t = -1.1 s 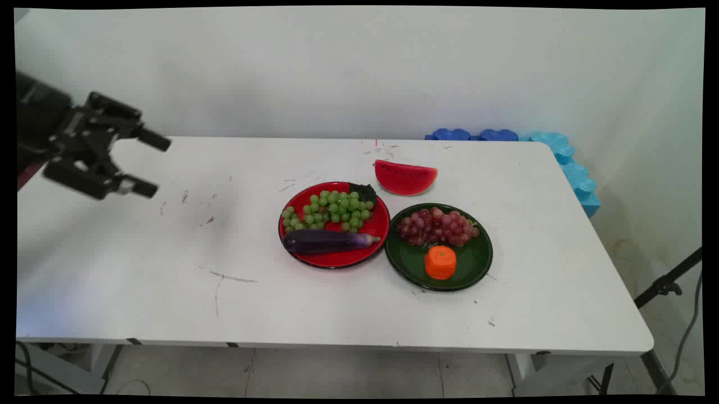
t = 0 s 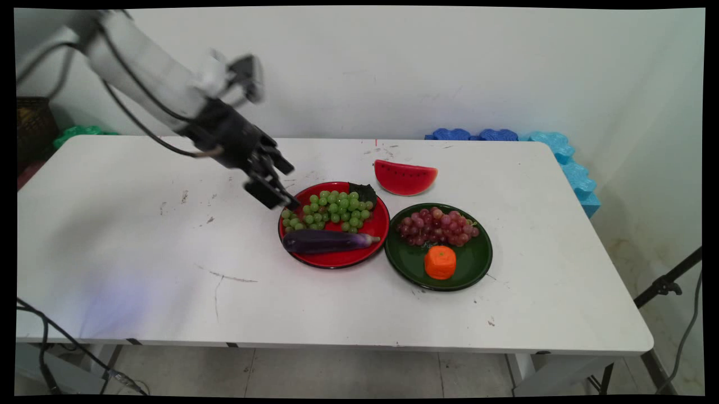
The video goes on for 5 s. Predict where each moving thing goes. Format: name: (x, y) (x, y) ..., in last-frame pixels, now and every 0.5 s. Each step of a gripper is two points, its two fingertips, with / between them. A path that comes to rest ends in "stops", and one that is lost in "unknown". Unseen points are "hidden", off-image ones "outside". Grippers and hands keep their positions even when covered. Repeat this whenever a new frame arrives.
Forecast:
purple eggplant: (329, 241) (329, 241) (329, 241) (329, 242) (330, 241) (333, 223) (343, 236) (344, 281) (347, 303) (349, 311) (351, 314)
black robot gripper: (291, 169)/(297, 206) (312, 198)/(319, 233) (328, 221)/(336, 255) (331, 230)/(338, 259) (331, 230)/(335, 247) (334, 212)/(338, 228) (343, 225)/(346, 242) (347, 271)/(347, 289) (351, 293)/(351, 312) (357, 298)/(356, 322) (363, 295)/(362, 328)

